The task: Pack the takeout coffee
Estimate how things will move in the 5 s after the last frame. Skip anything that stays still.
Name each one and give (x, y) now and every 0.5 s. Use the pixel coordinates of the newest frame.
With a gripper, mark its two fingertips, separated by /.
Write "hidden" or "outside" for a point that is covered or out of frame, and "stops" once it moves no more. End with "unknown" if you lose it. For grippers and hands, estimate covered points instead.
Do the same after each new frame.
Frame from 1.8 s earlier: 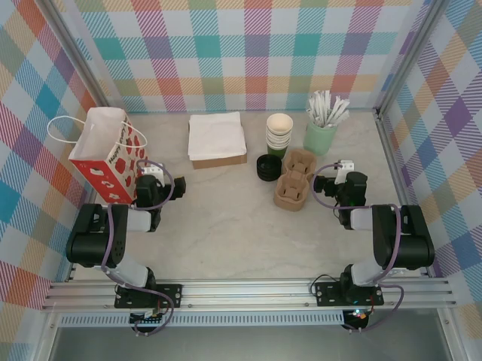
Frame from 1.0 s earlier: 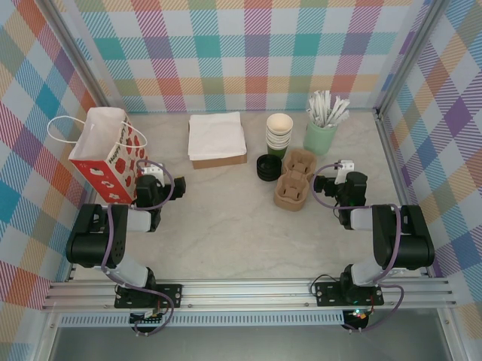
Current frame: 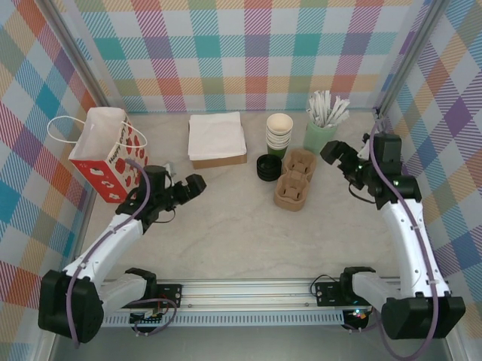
green paper cup: (279, 129) (279, 129) (279, 129) (279, 129) (276, 129) (275, 130) (277, 119) (279, 112) (267, 169) (257, 199) (252, 207)
robot's left gripper: (185, 194)/(203, 183) (210, 205)/(228, 194) (208, 206)/(227, 194) (205, 206)/(225, 194) (204, 206)/(224, 194) (204, 203)/(224, 191) (202, 200)/(223, 187) (197, 196)/(219, 184) (194, 199)/(216, 186) stops
robot's right gripper: (324, 151)/(344, 168) (297, 129)/(314, 141) (280, 123)/(293, 129) (283, 123)/(293, 126) (285, 127)/(289, 129) (287, 128)/(288, 128) (291, 116)/(291, 117) (299, 104)/(299, 104) (282, 166)/(282, 166) (269, 196)/(270, 196) (264, 201)/(266, 201)

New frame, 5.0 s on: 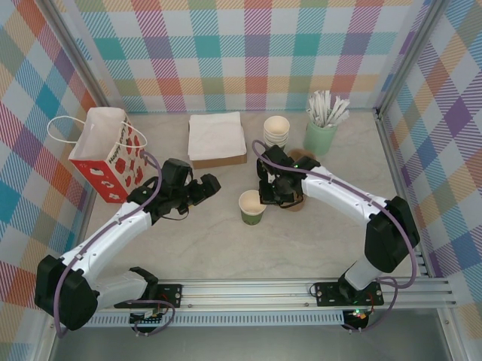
black cup lid: (269, 165) (269, 165) (269, 165) (269, 165) (269, 165) (269, 165) (269, 164) (269, 162) (269, 160) (264, 152) (257, 150)
robot's left gripper: (196, 200)/(217, 187) (203, 192)/(223, 181) (231, 176)/(246, 169) (252, 169)/(264, 165) (254, 166)/(264, 164) (255, 166)/(262, 164) (257, 167)/(261, 166) (257, 166)/(259, 166) (256, 166)/(258, 165) (256, 153)/(257, 152) (243, 154)/(244, 154)
robot's right gripper: (264, 201)/(265, 201) (271, 196)/(280, 196) (283, 181)/(308, 182) (296, 201)/(325, 206) (300, 201)/(329, 208) (300, 201)/(329, 208) (300, 201)/(329, 208) (300, 202)/(330, 207) (298, 204)/(328, 207) (294, 196)/(321, 200) (273, 174)/(292, 176)

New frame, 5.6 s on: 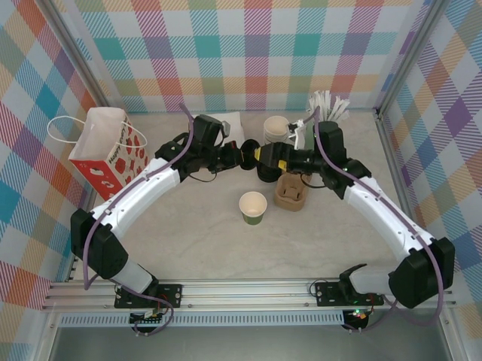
black cup lid: (250, 154) (252, 154) (256, 159) (260, 168) (258, 176) (258, 175) (257, 173) (256, 169) stops
robot's left gripper: (241, 159)/(241, 159) (244, 159)/(244, 159) (242, 163)/(248, 161) (232, 163)/(244, 156) (238, 160)/(247, 146) (245, 163)/(253, 149) (252, 160)/(254, 156) (256, 158)/(258, 156) (258, 161)/(260, 160) (260, 164)/(262, 163) (261, 163)/(263, 163)
robot's right gripper: (256, 155)/(269, 159) (250, 156)/(259, 159) (256, 162)/(260, 162) (262, 169)/(268, 168) (256, 174)/(261, 171) (253, 170)/(259, 168) (253, 174)/(258, 171) (259, 186)/(279, 171) (273, 198)/(287, 174) (267, 190)/(277, 164) (259, 179)/(267, 154)

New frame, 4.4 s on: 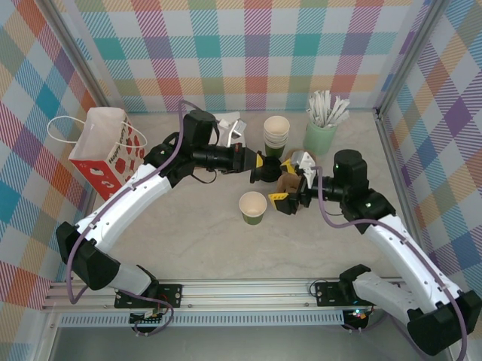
black cup lid: (255, 167) (256, 167) (257, 165) (258, 164) (257, 164) (260, 173) (267, 185) (263, 195) (257, 202) stops
robot's left gripper: (260, 163)/(262, 163) (261, 163)/(263, 163) (263, 161)/(264, 161) (264, 158)/(265, 158) (264, 158)/(265, 158) (258, 160)/(265, 158) (213, 163)/(228, 162) (175, 179)/(195, 176) (163, 183)/(184, 180) stops
robot's right gripper: (270, 195)/(280, 168) (260, 179)/(268, 153) (258, 177)/(264, 155) (257, 174)/(264, 152) (257, 173)/(263, 154) (260, 179)/(267, 163) (268, 187)/(279, 176) (255, 197)/(271, 189) (247, 205)/(263, 193) stops

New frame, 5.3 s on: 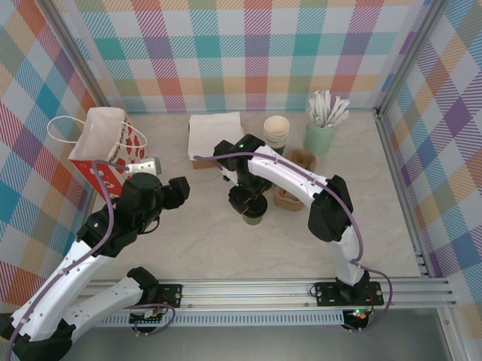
robot's left gripper: (162, 184)/(183, 180) (163, 184)/(183, 180) (185, 189)/(204, 185) (226, 198)/(240, 191) (236, 199)/(248, 194) (237, 201)/(247, 196) (238, 201)/(246, 198) (237, 203)/(245, 200) (237, 202)/(245, 199) (234, 193)/(249, 188) (219, 197)/(234, 191)
robot's right gripper: (244, 209)/(260, 195) (240, 209)/(260, 191) (250, 197)/(274, 182) (263, 203)/(284, 202) (260, 203)/(278, 202) (261, 206)/(277, 206) (261, 206)/(276, 207) (260, 207)/(275, 207) (260, 206)/(275, 206) (253, 200)/(273, 201) (247, 203)/(264, 206)

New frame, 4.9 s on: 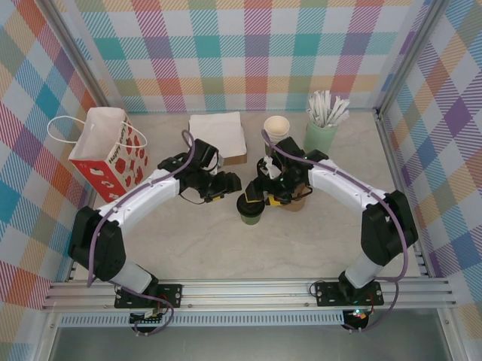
robot's left gripper: (223, 195)/(239, 189) (215, 204)/(230, 197) (213, 211)/(228, 203) (225, 221)/(240, 212) (230, 222)/(244, 215) (230, 221)/(244, 215) (228, 219)/(244, 213) (212, 201)/(232, 195) (187, 202)/(210, 194) stops
robot's right gripper: (248, 201)/(265, 204) (241, 212)/(257, 215) (252, 210)/(269, 213) (252, 201)/(267, 203) (252, 200)/(265, 201) (254, 201)/(266, 202) (253, 199)/(271, 200) (248, 203)/(273, 198) (238, 214)/(262, 201) stops

